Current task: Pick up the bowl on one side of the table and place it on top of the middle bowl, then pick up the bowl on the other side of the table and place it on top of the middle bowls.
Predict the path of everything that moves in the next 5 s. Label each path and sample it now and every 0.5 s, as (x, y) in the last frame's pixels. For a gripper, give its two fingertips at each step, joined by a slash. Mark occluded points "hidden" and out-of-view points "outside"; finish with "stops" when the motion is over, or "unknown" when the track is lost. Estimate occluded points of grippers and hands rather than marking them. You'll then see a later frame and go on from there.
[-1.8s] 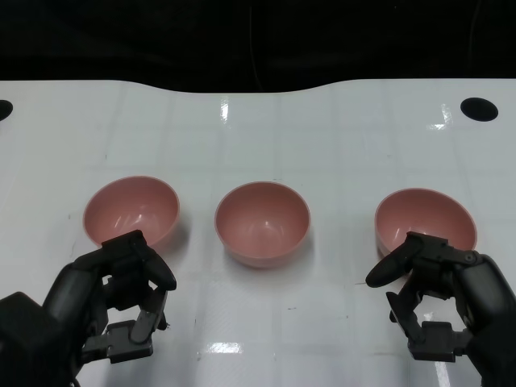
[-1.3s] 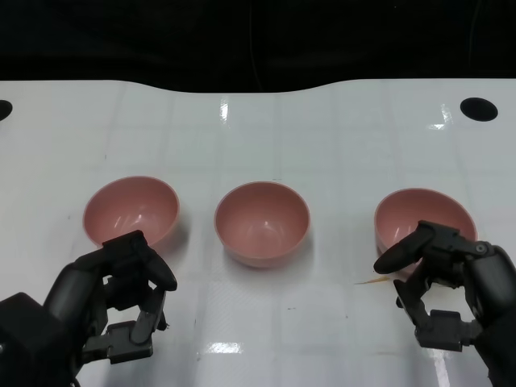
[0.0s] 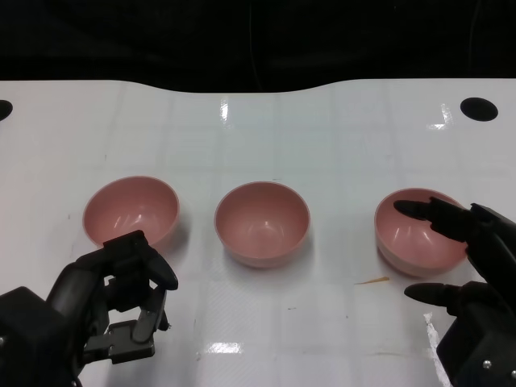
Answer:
pink bowl: (425, 232) (425, 232) (425, 233) (428, 233) (431, 231) (430, 220) (417, 201) (387, 185) (347, 175) (305, 168) (279, 179)
left gripper: (163, 290)/(174, 287) (163, 290)/(174, 287) (164, 291)/(175, 288) (164, 291)/(176, 288) (164, 292)/(177, 289) (164, 292)/(177, 289) (165, 292)/(177, 289) (167, 292)/(179, 289) (170, 293)/(182, 290) (173, 294)/(186, 292) (175, 293)/(188, 290)
right gripper: (405, 291)/(394, 205) (408, 302)/(388, 216) (413, 302)/(392, 221) (413, 299)/(394, 229) (408, 291)/(393, 237) (407, 272)/(398, 234) (395, 253)/(393, 221) (373, 240)/(370, 208) (343, 231)/(336, 197) (309, 223)/(298, 187) (283, 230)/(272, 194)

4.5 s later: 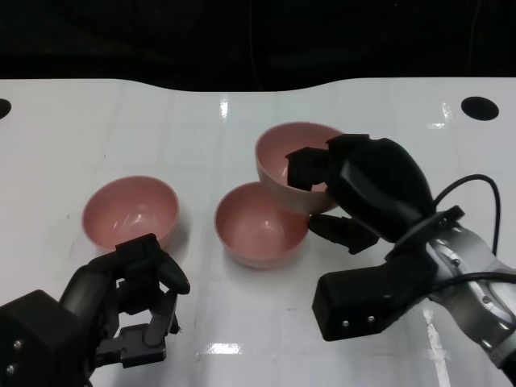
pink bowl: (305, 168) (279, 179) (275, 196) (270, 207) (264, 208) (257, 205) (247, 206) (241, 202) (249, 208) (260, 213) (259, 216)
left gripper: (173, 294)/(186, 292) (175, 293)/(188, 290) (178, 294)/(191, 291) (180, 295)/(193, 293) (180, 297)/(194, 296) stops
right gripper: (309, 223)/(298, 187) (283, 230)/(272, 194) (279, 246)/(267, 210) (272, 256)/(261, 222) (266, 257)/(255, 225) (257, 257)/(243, 223) (251, 257)/(229, 218) (250, 253)/(221, 212) (263, 258)/(232, 215) (275, 262)/(243, 217) (277, 274)/(240, 215)

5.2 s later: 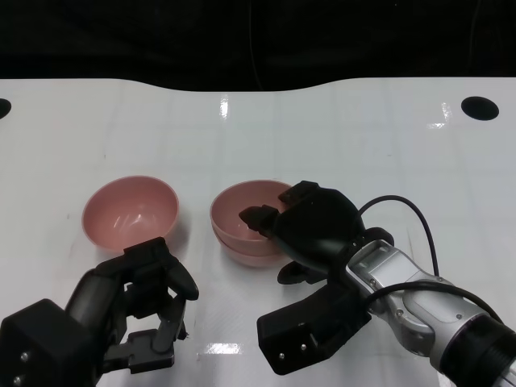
left gripper: (182, 298)/(196, 298) (182, 299)/(195, 298) (180, 298)/(193, 297) (178, 296)/(191, 294) (176, 294)/(189, 292) (173, 292)/(186, 291) (168, 285)/(181, 283) (158, 273)/(169, 249) (149, 278)/(162, 207) (142, 282)/(162, 204) (136, 278)/(159, 216)
right gripper: (278, 278)/(239, 214) (275, 261)/(237, 190) (292, 261)/(259, 201) (314, 267)/(287, 221) (342, 274)/(319, 246) (388, 292)/(359, 285) (413, 304)/(384, 309) (415, 306)/(395, 315) (413, 307)/(394, 317) (411, 309)/(392, 319) (410, 312)/(391, 321)

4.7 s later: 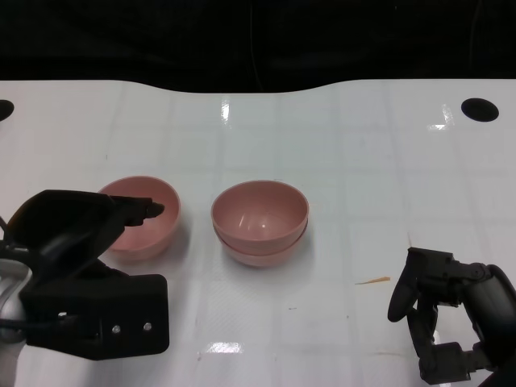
pink bowl: (131, 218) (131, 218) (124, 228) (122, 228) (125, 213) (127, 195) (129, 177) (144, 160) (186, 143) (211, 160) (237, 177)
left gripper: (141, 281)/(164, 209) (132, 277)/(156, 221) (122, 279)/(143, 246) (124, 273)/(135, 251) (130, 258)/(136, 235) (134, 243)/(140, 218) (138, 227)/(144, 201) (153, 214)/(158, 186) (189, 199)/(201, 171) (205, 209)/(221, 182) (222, 219)/(241, 193)
right gripper: (410, 310)/(391, 319) (409, 314)/(390, 323) (409, 315)/(390, 324) (409, 316)/(389, 325) (409, 316)/(390, 326) (409, 316)/(390, 326) (409, 316)/(390, 326) (409, 316)/(390, 326) (408, 317)/(389, 327) (405, 319)/(385, 329) (402, 322)/(381, 331)

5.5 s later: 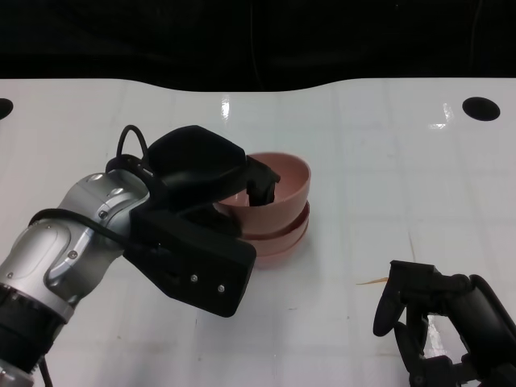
pink bowl: (262, 193) (259, 206) (261, 207) (259, 209) (255, 209) stops
left gripper: (239, 228)/(261, 204) (232, 235)/(256, 218) (234, 240)/(258, 223) (232, 243)/(257, 227) (230, 254)/(275, 211) (216, 258)/(279, 203) (218, 250)/(268, 177) (216, 239)/(251, 158) (183, 220)/(218, 184) (150, 211)/(183, 217) (150, 243)/(170, 245)

